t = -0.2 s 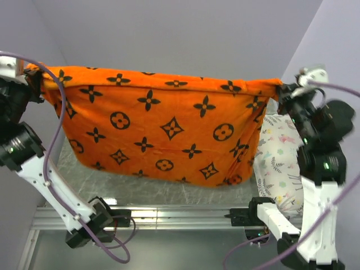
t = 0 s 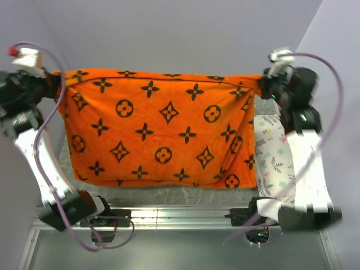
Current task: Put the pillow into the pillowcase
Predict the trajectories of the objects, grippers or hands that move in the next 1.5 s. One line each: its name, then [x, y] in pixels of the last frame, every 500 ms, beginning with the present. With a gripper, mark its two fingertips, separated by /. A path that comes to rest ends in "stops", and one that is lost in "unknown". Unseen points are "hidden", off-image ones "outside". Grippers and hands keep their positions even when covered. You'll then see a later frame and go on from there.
robot's left gripper: [61, 76]/[61, 76] [57, 91]/[76, 89] [80, 108]/[98, 108] [114, 124]/[131, 127]
robot's right gripper: [260, 80]/[260, 80] [250, 79]/[269, 75] [233, 123]/[250, 120] [228, 142]/[244, 139]

